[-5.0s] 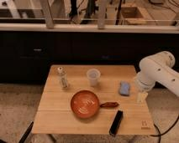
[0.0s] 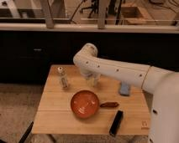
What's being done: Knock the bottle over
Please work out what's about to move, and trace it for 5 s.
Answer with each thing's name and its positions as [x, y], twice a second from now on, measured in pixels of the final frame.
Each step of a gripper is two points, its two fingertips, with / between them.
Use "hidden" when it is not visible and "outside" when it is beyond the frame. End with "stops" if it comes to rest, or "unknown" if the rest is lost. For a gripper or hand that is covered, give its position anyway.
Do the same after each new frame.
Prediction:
robot's right gripper: [90, 87]/[83, 75] [88, 84]/[83, 77] [81, 80]/[80, 79] [76, 79]/[75, 78] [73, 79]/[72, 78] [71, 79]/[70, 78] [67, 79]/[66, 78] [67, 79]/[66, 79] [65, 80]/[64, 79] [65, 80]/[64, 79] [64, 80]/[62, 80]

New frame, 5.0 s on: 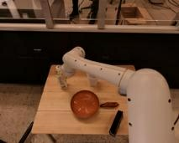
robot's right gripper: [64, 80]/[62, 80] [63, 82]/[62, 81] [62, 83]/[61, 82] [61, 84]/[60, 83] [61, 84]/[60, 84] [61, 85]/[60, 84] [61, 85]/[60, 85] [61, 86]/[60, 85] [62, 86]/[60, 86] stops

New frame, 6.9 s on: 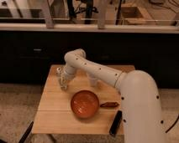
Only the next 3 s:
robot's right gripper: [64, 86]/[63, 86] [69, 85]/[67, 85] [70, 82]/[69, 82] [70, 77]/[69, 77] [69, 74]/[68, 73] [65, 71]/[64, 71] [64, 70]/[63, 69]

